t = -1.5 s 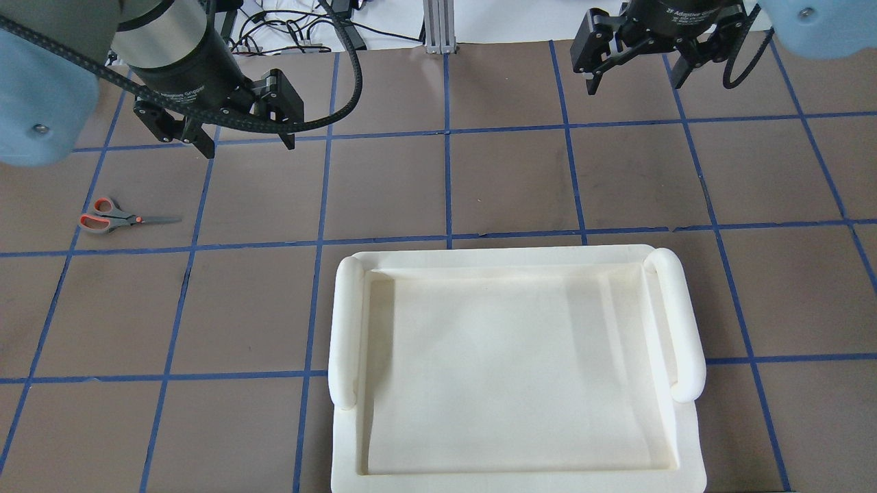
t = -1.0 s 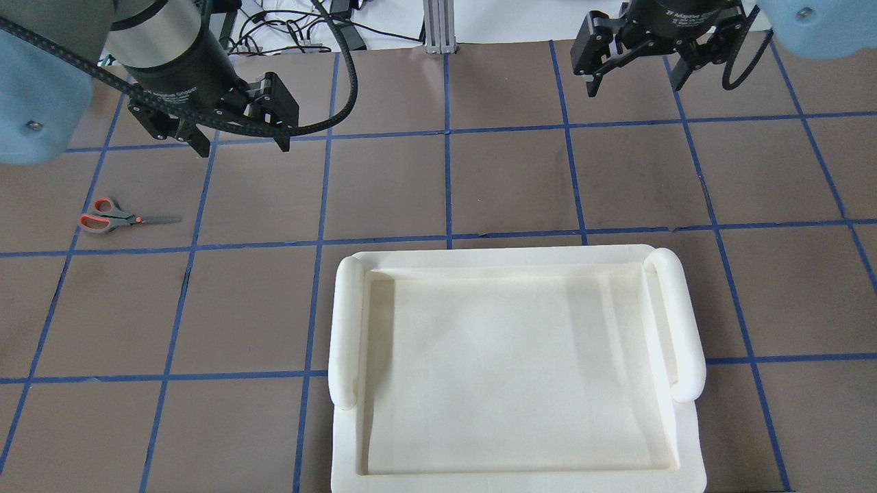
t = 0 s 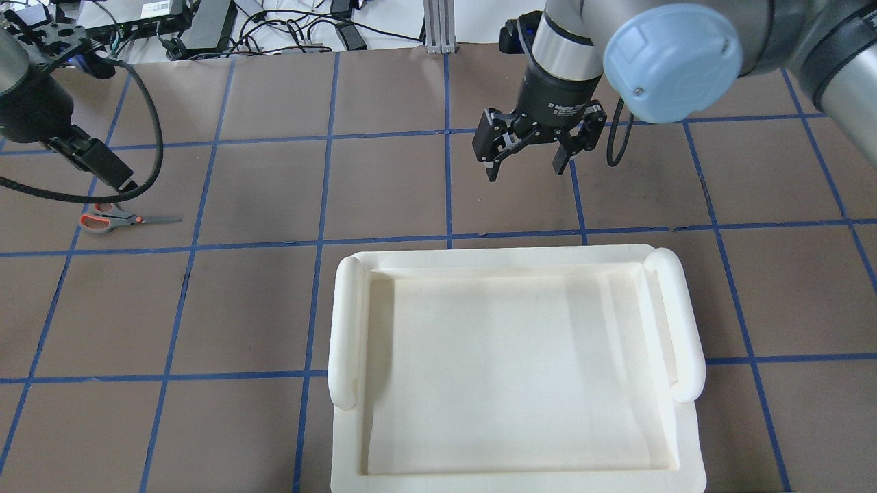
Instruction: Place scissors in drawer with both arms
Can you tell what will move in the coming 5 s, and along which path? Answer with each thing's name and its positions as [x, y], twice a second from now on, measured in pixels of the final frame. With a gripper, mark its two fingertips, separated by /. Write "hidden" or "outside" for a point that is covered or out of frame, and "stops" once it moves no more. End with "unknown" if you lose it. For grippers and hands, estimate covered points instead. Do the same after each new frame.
robot's left gripper: [90, 168]/[135, 194] [58, 190]/[77, 225] [68, 197]/[70, 236] [100, 186]/[87, 227] [121, 195]/[105, 234] [127, 201]/[111, 237] [130, 209]/[117, 241] [129, 212]/[117, 242] [129, 215]/[120, 240] stops
robot's right gripper: [496, 175]/[557, 169] [487, 210]/[528, 178] [501, 228]/[513, 185] [495, 239]/[497, 196] [490, 249]/[485, 207] [493, 253]/[487, 211] [493, 264]/[488, 221] [492, 279]/[488, 237] [492, 277]/[489, 247] [491, 269]/[488, 244] [486, 255]/[484, 229]

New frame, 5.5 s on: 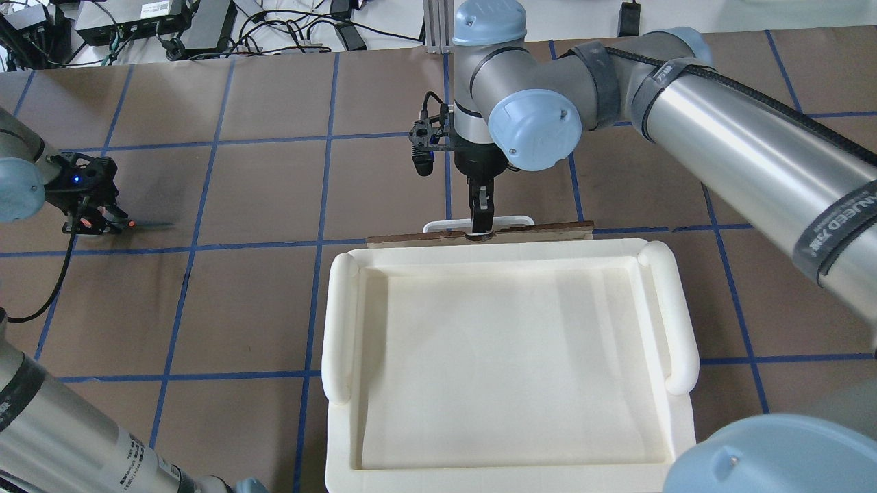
orange-handled scissors: [121, 222] [116, 215] [111, 206] [114, 199] [116, 191] [115, 188] [120, 181] [163, 170] [206, 159] [282, 177] [359, 195]
wooden drawer with white handle: [482, 283] [481, 267] [484, 254] [483, 244] [482, 234] stops
robot's left gripper: [126, 220]/[121, 233] [121, 212]/[116, 226] [115, 202]/[110, 216] [116, 191]/[110, 206] [122, 186]/[114, 201] [120, 182]/[112, 197] [116, 178]/[108, 194] [145, 164]/[137, 180] [209, 156]/[203, 173] [289, 163]/[287, 180] [366, 188]/[367, 205]
robot's right gripper: [480, 233]/[478, 208] [477, 218]/[476, 193] [479, 203]/[478, 177] [477, 193]/[476, 168] [479, 182]/[479, 158] [480, 175]/[480, 149] [488, 156]/[491, 116] [557, 123]/[570, 77] [666, 122]/[709, 80] [672, 137]/[752, 125] [643, 148]/[728, 148]

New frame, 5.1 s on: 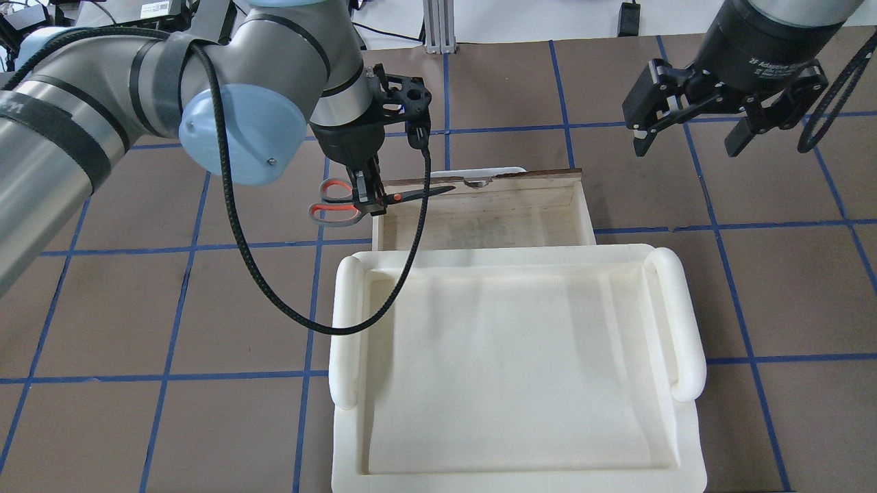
orange-handled scissors: [378, 200] [416, 218] [446, 232] [459, 236] [462, 241] [464, 247] stops
robot's left gripper: [379, 195]/[381, 213] [426, 219]/[430, 237] [446, 231]/[449, 249] [457, 235]/[461, 252] [459, 241]/[462, 257] [460, 246]/[464, 265] [463, 222]/[469, 250] [417, 184]/[426, 212] [289, 154]/[311, 174] [226, 156]/[271, 166] [174, 161]/[246, 161]
robot's right gripper: [641, 149]/[726, 149] [627, 156]/[711, 155] [622, 160]/[705, 159] [622, 162]/[705, 161] [622, 162]/[705, 161] [621, 159]/[704, 157] [619, 150]/[702, 148] stops

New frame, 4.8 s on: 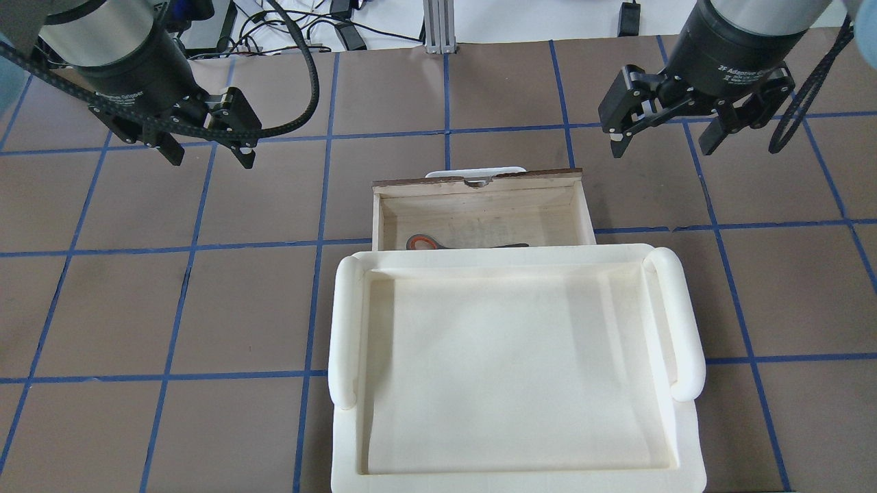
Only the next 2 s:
robot's left gripper: [187, 161]/[248, 163] [166, 163]/[240, 158] [172, 165]/[244, 157] [168, 167]/[240, 160] [154, 167]/[229, 161]
robot's right gripper: [619, 150]/[701, 148] [618, 151]/[700, 150] [620, 163]/[701, 162] [629, 157]/[711, 155] [630, 132]/[714, 131]

